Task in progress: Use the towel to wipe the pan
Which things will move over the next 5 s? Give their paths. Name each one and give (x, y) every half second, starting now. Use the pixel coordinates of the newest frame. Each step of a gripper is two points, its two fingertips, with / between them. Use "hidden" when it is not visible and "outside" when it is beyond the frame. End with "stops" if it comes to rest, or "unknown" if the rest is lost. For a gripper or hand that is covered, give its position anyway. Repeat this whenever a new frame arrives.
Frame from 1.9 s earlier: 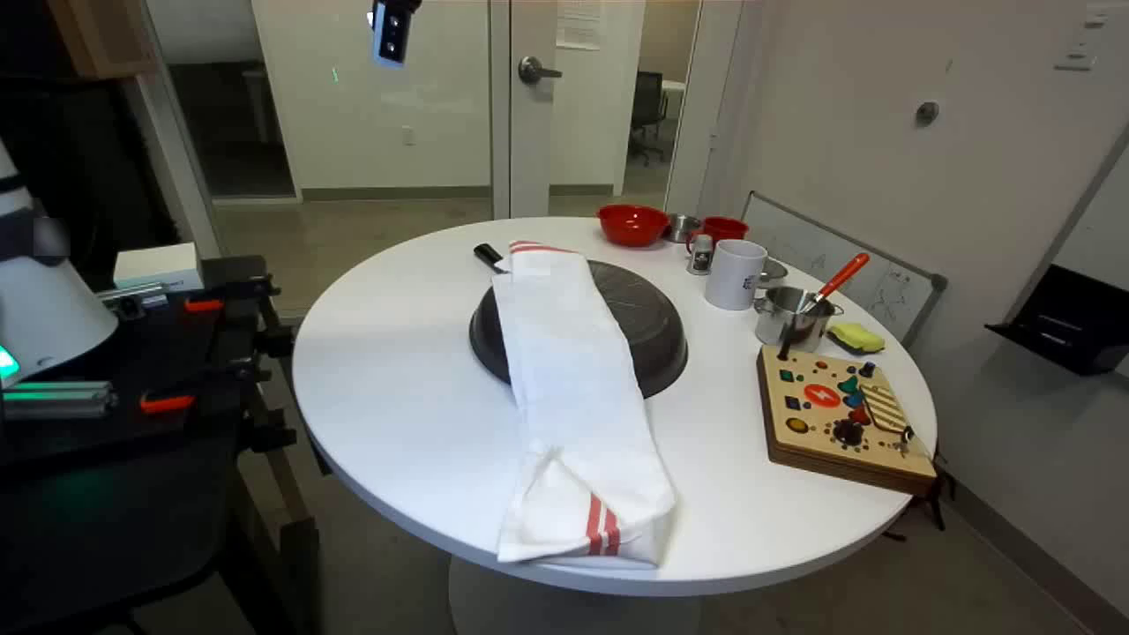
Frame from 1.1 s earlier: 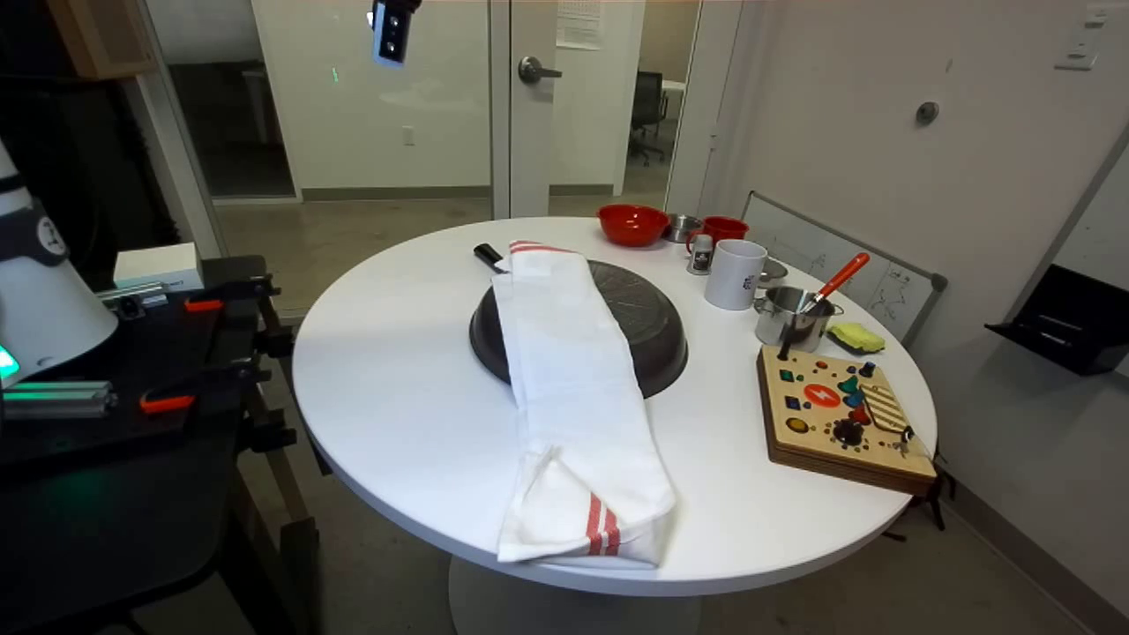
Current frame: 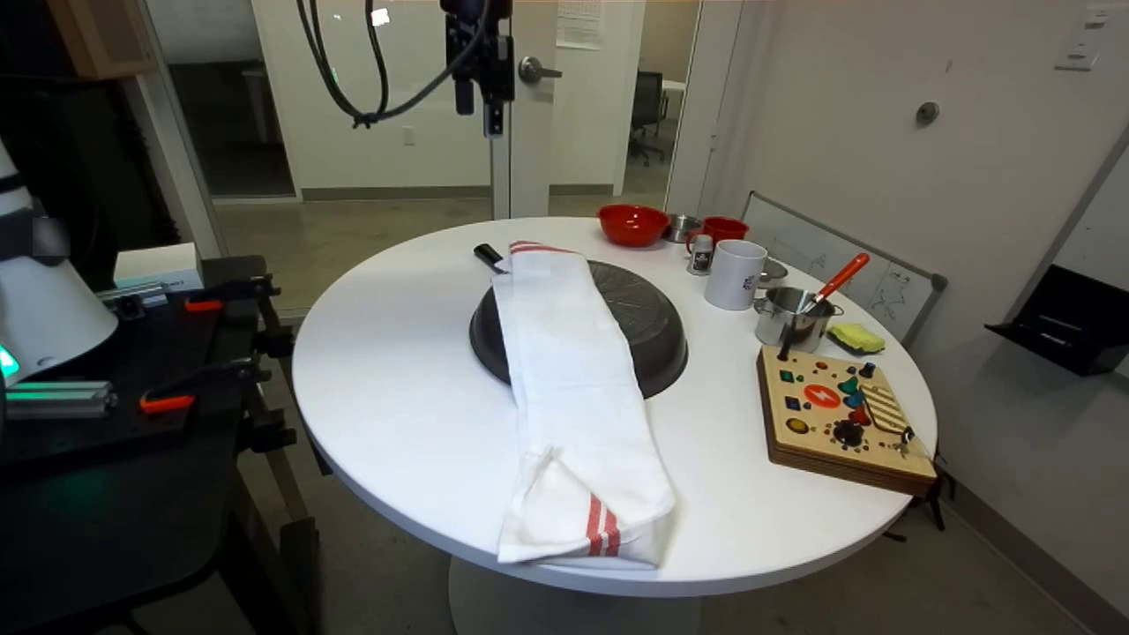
gripper: (494, 139)/(468, 118) (522, 223)/(502, 200) (548, 277)/(541, 244) (557, 246)/(546, 213) (535, 248)/(518, 220) (532, 259)/(509, 236) (541, 263)/(514, 246) (535, 278)/(515, 262) (525, 273)/(519, 267) (534, 278)/(533, 276) (539, 279)/(538, 276)

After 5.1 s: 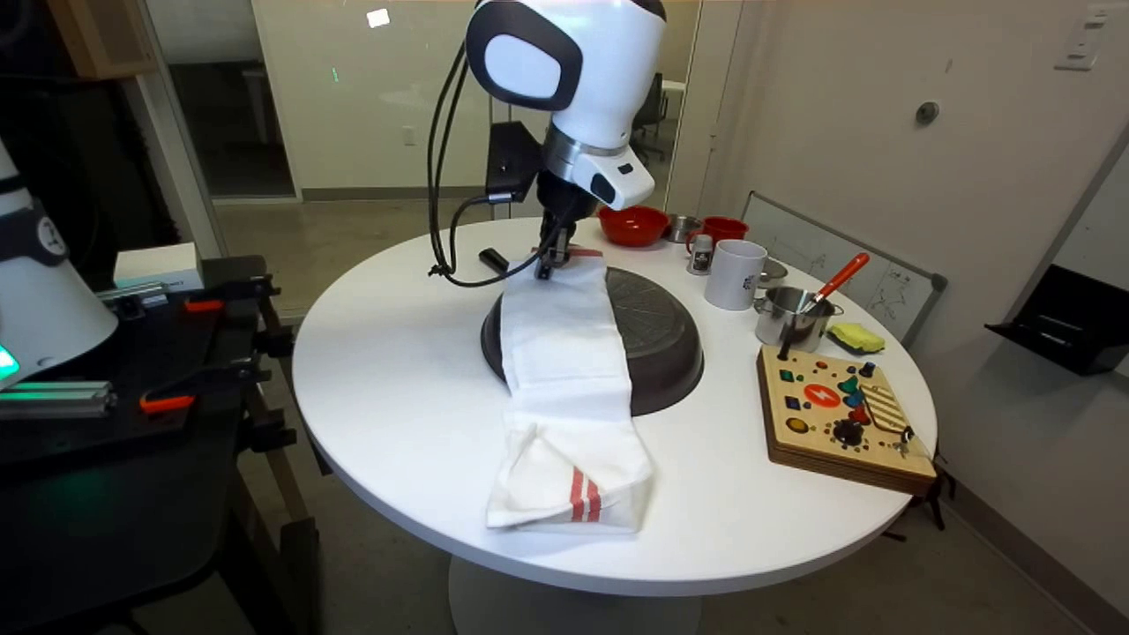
white towel with red stripes: (566, 400) (567, 400) (563, 399) (565, 405) (566, 408) (567, 409) (577, 402) (578, 403) (576, 415) (584, 421) (591, 428)
gripper: (541, 279)/(541, 276) (554, 275)/(554, 271) (533, 269)/(532, 265) (526, 282)/(525, 278) (526, 282)/(526, 278) (531, 285)/(531, 281) (579, 268)/(577, 264) (581, 279)/(580, 275) (575, 310)/(574, 306) (593, 334)/(591, 331) (606, 351)/(604, 348)

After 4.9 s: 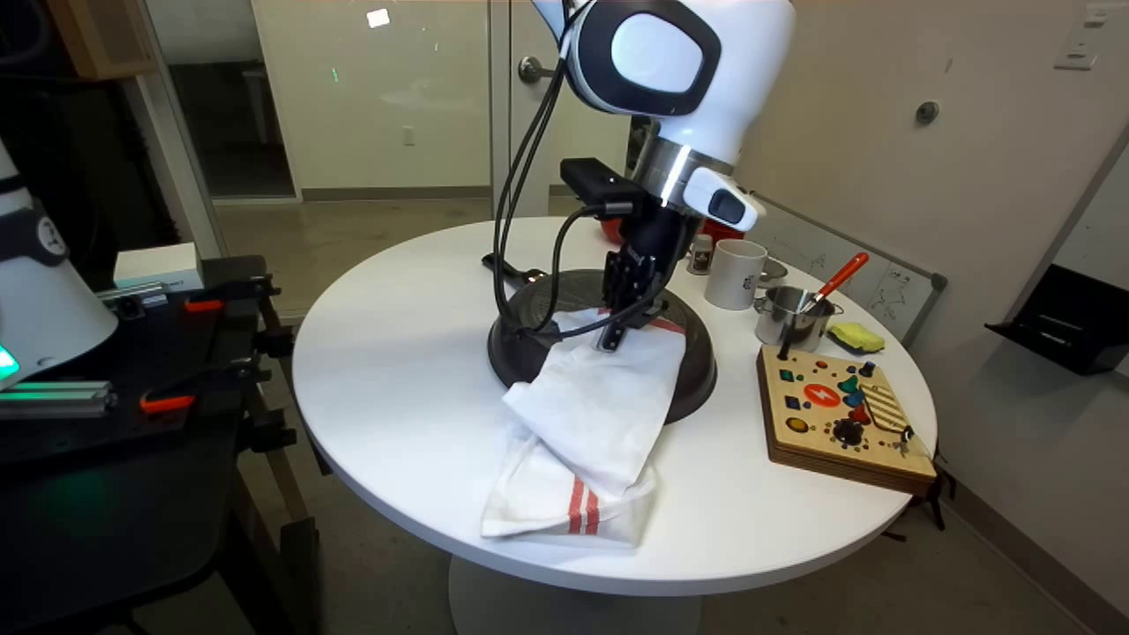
white towel with red stripes: (591, 429) (589, 422) (582, 407) (584, 407) (585, 406) (587, 408) (589, 412) (591, 416) (593, 423) (581, 456) (580, 465)
dark frying pan: (600, 347) (600, 347) (600, 347) (603, 352) (606, 356) (607, 358) (607, 358) (607, 359) (609, 363) (609, 387) (609, 388)
gripper: (605, 352)/(603, 349) (601, 333)/(600, 330) (589, 292)/(587, 289) (581, 273)/(580, 270) (589, 279)/(588, 276) (591, 282)/(590, 279) (592, 290)/(592, 286) (605, 303)/(604, 300) (611, 321)/(610, 318) (612, 341)/(611, 337) (604, 362)/(604, 357)

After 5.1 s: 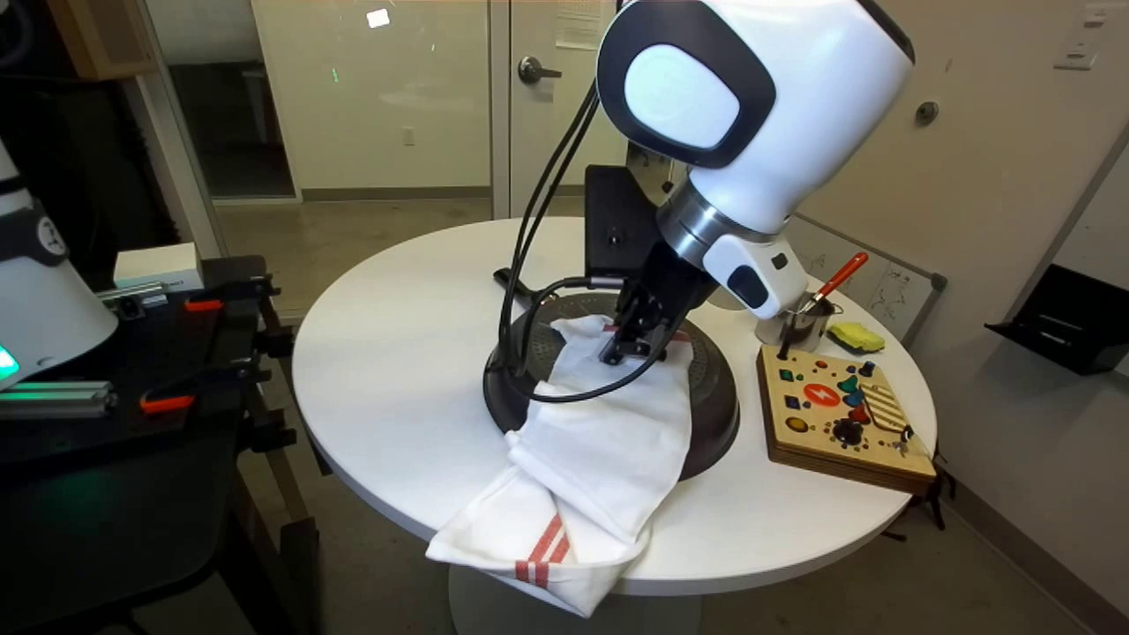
white towel with red stripes: (580, 466) (589, 474) (593, 475) (593, 468) (594, 457) (599, 457) (603, 465) (610, 474) (615, 477) (618, 467) (629, 442)
dark frying pan: (609, 388) (609, 388) (609, 388) (609, 387) (612, 386) (614, 386) (614, 386) (614, 386) (613, 378) (614, 367) (616, 362)
gripper: (604, 364)/(604, 359) (615, 391)/(615, 386) (623, 403)/(623, 399) (630, 375)/(629, 371) (636, 320)/(635, 317) (647, 310)/(646, 307) (669, 338)/(667, 335) (678, 386)/(676, 383) (677, 412)/(675, 408) (670, 345)/(668, 342) (654, 293)/(652, 290)

